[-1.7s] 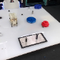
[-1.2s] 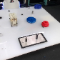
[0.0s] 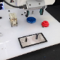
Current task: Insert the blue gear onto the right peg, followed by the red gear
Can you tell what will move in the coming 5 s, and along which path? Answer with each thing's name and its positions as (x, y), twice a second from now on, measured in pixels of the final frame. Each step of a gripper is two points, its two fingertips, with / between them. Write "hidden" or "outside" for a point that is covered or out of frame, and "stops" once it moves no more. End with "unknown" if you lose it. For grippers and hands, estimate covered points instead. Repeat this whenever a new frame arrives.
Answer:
blue gear: (31, 20) (32, 20) (33, 20) (34, 19) (36, 16) (38, 16) (40, 20) (42, 29) (41, 32) (40, 35) (39, 34)
gripper: (27, 16)/(40, 14) (26, 21)/(39, 19) (28, 21)/(37, 19) (30, 19)/(38, 18) (31, 16)/(40, 15) (32, 17)/(43, 16) (34, 21)/(45, 20) (35, 31)/(47, 29) (34, 37)/(46, 35) (33, 36)/(45, 34) (33, 34)/(44, 33)

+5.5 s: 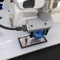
blue gear: (39, 34) (39, 34) (39, 34) (39, 33) (39, 33) (39, 33) (39, 34) (38, 36) (38, 37) (38, 38) (37, 38)
gripper: (32, 36)/(43, 34) (32, 36)/(43, 34) (32, 35)/(44, 33) (32, 36)/(43, 34) (33, 34)/(44, 32) (32, 36)/(43, 34) (32, 35)/(44, 33) (32, 36)/(43, 34) (31, 39)/(42, 37) (31, 41)/(42, 39) (30, 38)/(46, 35)

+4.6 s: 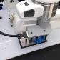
red gear: hidden (45, 24) (45, 24) (45, 24) (45, 24) (45, 24) (45, 24) (46, 24) (48, 22) (50, 19) (46, 18)
gripper: (31, 41)/(42, 39) (30, 37)/(46, 34) (31, 28)/(47, 25) (36, 22)/(50, 20) (41, 19)/(54, 17) (41, 22)/(54, 20) (40, 26)/(52, 23) (42, 25)/(51, 24) (45, 23)/(51, 22) (47, 19)/(54, 18) (41, 19)/(48, 18)

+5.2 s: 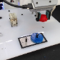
red gear: (43, 18) (42, 25) (40, 31) (39, 34) (38, 34) (38, 33) (38, 34) (39, 34) (39, 32) (39, 34) (39, 34)
gripper: (38, 19)/(46, 18) (36, 26)/(44, 25) (35, 33)/(43, 32) (33, 35)/(41, 34) (33, 36)/(41, 34) (33, 35)/(41, 34) (33, 35)/(41, 34) (33, 35)/(41, 34) (34, 34)/(42, 32) (33, 35)/(41, 34) (33, 36)/(42, 34)

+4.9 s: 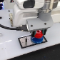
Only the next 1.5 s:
red gear: (39, 34) (39, 34) (38, 35) (38, 36)
gripper: (33, 35)/(41, 34) (34, 35)/(42, 33) (33, 36)/(41, 34) (33, 38)/(41, 37)

